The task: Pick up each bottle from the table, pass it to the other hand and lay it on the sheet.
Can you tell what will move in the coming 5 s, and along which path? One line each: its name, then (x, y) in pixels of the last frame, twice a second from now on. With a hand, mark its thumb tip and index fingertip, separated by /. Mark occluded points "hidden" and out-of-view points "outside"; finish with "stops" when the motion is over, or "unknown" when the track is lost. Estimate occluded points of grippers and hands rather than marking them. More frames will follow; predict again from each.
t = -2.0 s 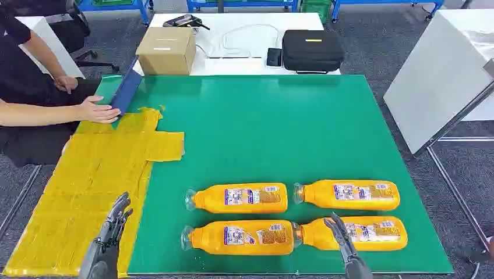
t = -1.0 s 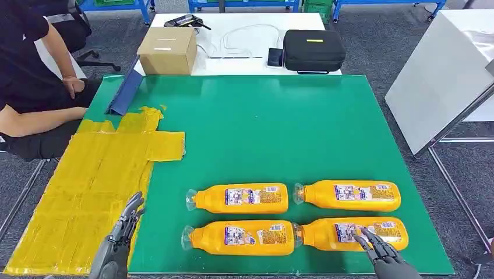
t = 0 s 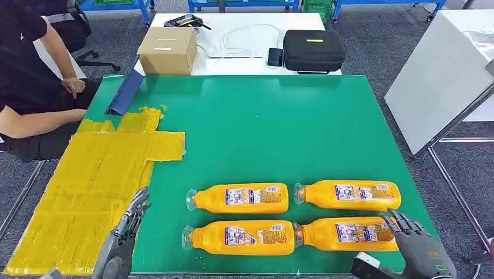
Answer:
orange detergent bottle: (353, 234) (353, 234) (352, 231) (350, 229) (348, 229) (346, 236) (346, 240) (349, 244) (351, 249) (353, 251) (358, 256)
left robot hand: (119, 262)/(147, 187) (119, 257)/(149, 186) (123, 255)/(153, 183) (128, 252)/(158, 181) (134, 248)/(165, 179) (135, 245)/(166, 178) (135, 243)/(167, 176) (136, 242)/(170, 175) stops
right robot hand: (380, 271)/(381, 215) (378, 270)/(377, 223) (382, 261)/(377, 217) (384, 253)/(374, 214) (382, 246)/(372, 215) (374, 256)/(365, 216) (372, 261)/(364, 218) (377, 261)/(366, 222) (381, 262)/(368, 225) (383, 265)/(368, 227) (386, 271)/(372, 232)

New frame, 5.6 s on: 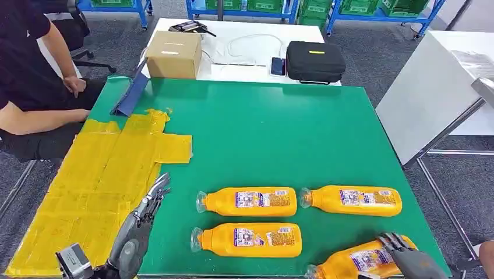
orange detergent bottle: (364, 261) (364, 260) (364, 260) (369, 218) (398, 221) (377, 191) (343, 182) (312, 179) (287, 179) (262, 180) (234, 185)
left robot hand: (134, 242)/(168, 173) (130, 244)/(163, 175) (127, 246)/(159, 177) (119, 270)/(146, 193) (128, 274)/(145, 194) (154, 256)/(154, 173) (183, 254)/(167, 169) (193, 256)/(177, 169) (198, 252)/(184, 163) (204, 246)/(190, 154) (211, 238)/(194, 148)
right robot hand: (390, 278)/(377, 237) (389, 278)/(378, 237) (388, 278)/(379, 237) (367, 243)/(380, 188) (373, 237)/(397, 185) (333, 212)/(364, 180) (307, 207)/(334, 175) (285, 208)/(310, 175) (269, 210)/(293, 180) (252, 210)/(276, 181) (235, 210)/(251, 175)

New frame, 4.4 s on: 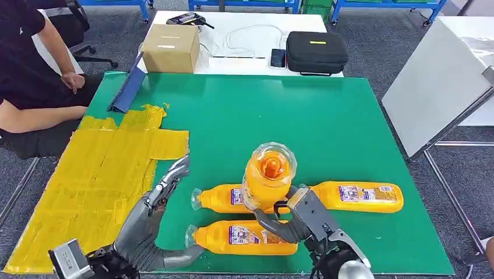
orange detergent bottle: (268, 180) (239, 181) (215, 201) (213, 204) (211, 207) (208, 206) (204, 201) (200, 194) (194, 193) (188, 194) (184, 198)
left robot hand: (201, 248)/(188, 156) (212, 239)/(196, 150) (208, 236)/(188, 142) (207, 241)/(188, 146) (207, 247)/(189, 150) (206, 245)/(187, 149) (205, 240)/(183, 145) (203, 235)/(178, 143) (199, 228)/(181, 150) (194, 219)/(184, 158) (191, 215)/(188, 178)
right robot hand: (256, 211)/(282, 183) (236, 207)/(255, 173) (231, 222)/(231, 182) (230, 224)/(229, 183) (229, 226)/(227, 185) (227, 221)/(227, 180) (223, 214)/(224, 172) (220, 207)/(223, 164) (217, 205)/(217, 161) (214, 205)/(209, 158) (213, 208)/(207, 160)

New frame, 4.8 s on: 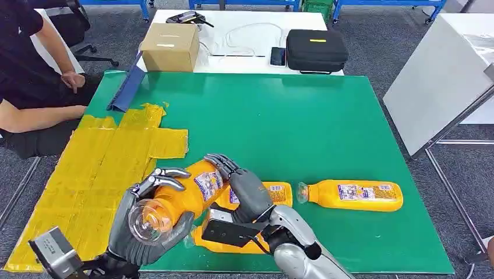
orange detergent bottle: (184, 196) (184, 201) (182, 207) (164, 204) (136, 179) (142, 165) (153, 183) (149, 191) (149, 190) (151, 191) (120, 188)
orange detergent bottle: (243, 197) (243, 197) (243, 197) (243, 197) (243, 197) (243, 196) (245, 194) (245, 193) (250, 193) stops
left robot hand: (191, 213)/(189, 173) (190, 216)/(186, 184) (188, 220)/(183, 194) (182, 218)/(176, 199) (178, 202)/(176, 187) (184, 200)/(194, 175) (187, 213)/(199, 189) (182, 216)/(193, 194) (190, 215)/(201, 190) (209, 218)/(214, 180) (209, 216)/(213, 168)
right robot hand: (212, 205)/(205, 157) (214, 213)/(210, 165) (217, 224)/(218, 176) (233, 244)/(242, 195) (251, 254)/(262, 202) (252, 259)/(262, 202) (248, 262)/(261, 204) (247, 267)/(262, 207) (250, 272)/(265, 212) (250, 272)/(266, 214) (253, 264)/(266, 213)
human hand on the left: (86, 107)/(85, 114) (86, 107)/(85, 114) (86, 107)/(85, 114) (86, 107)/(85, 114) (86, 106)/(85, 113) (86, 106)/(85, 113) (86, 106)/(85, 113) (86, 106)/(85, 113) (86, 106)/(85, 113) (61, 87)/(73, 91) (36, 92)/(53, 99)

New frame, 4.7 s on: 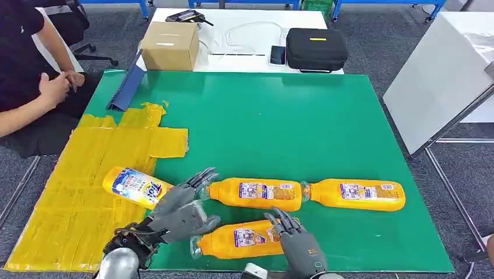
orange detergent bottle: (151, 192) (99, 185) (47, 178) (17, 164) (72, 119) (127, 75) (161, 48) stops
orange detergent bottle: (248, 240) (245, 235) (242, 230) (239, 224) (234, 209) (229, 194) (216, 189) (194, 196) (182, 200) (176, 203) (164, 202)
left robot hand: (218, 220)/(218, 175) (203, 213)/(210, 164) (188, 206)/(202, 153) (176, 202)/(193, 145) (174, 212)/(177, 151) (171, 222)/(160, 156) (173, 227)/(156, 159) (181, 224)/(169, 158) (182, 217)/(172, 162) (181, 217)/(169, 169) (180, 223)/(168, 173)
right robot hand: (250, 271)/(266, 214) (254, 260)/(266, 212) (259, 250)/(266, 209) (261, 241)/(265, 205) (257, 235)/(263, 194) (252, 229)/(261, 184) (241, 226)/(250, 179) (222, 229)/(226, 182) (211, 232)/(212, 185) (214, 236)/(216, 187) (238, 246)/(246, 188)
human hand on the left: (43, 74)/(66, 76) (31, 103)/(44, 115) (18, 133)/(22, 155) (20, 149)/(17, 179) (80, 113)/(78, 136) (140, 76)/(139, 93) (156, 65)/(155, 77) (108, 92)/(105, 101) (86, 107)/(84, 113) stops

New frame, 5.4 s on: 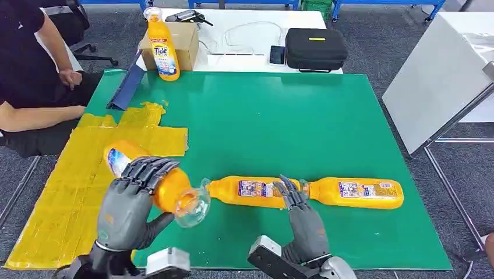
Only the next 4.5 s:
orange detergent bottle: (154, 180) (155, 190) (154, 198) (153, 203) (151, 209) (151, 210) (145, 207) (117, 196) (78, 191) (46, 200)
left robot hand: (173, 213)/(178, 163) (175, 216)/(185, 181) (178, 221)/(191, 192) (181, 228)/(196, 199) (185, 234)/(201, 205) (166, 223)/(187, 181) (147, 212)/(172, 160) (138, 209)/(165, 157) (132, 208)/(162, 154) (125, 207)/(158, 153)
right robot hand: (259, 243)/(274, 183) (264, 239)/(279, 179) (270, 233)/(286, 177) (276, 225)/(294, 176) (281, 218)/(302, 175) (273, 217)/(286, 174) (266, 215)/(270, 175) (266, 211)/(267, 178) (267, 210)/(268, 179) (268, 217)/(271, 184)
human hand on the left: (86, 107)/(83, 114) (85, 107)/(83, 114) (87, 104)/(85, 111) (90, 99)/(87, 107) (93, 94)/(89, 103) (114, 136)/(105, 156) (126, 172)/(114, 201) (98, 173)/(88, 201) (58, 168)/(47, 192) (41, 175)/(33, 194)

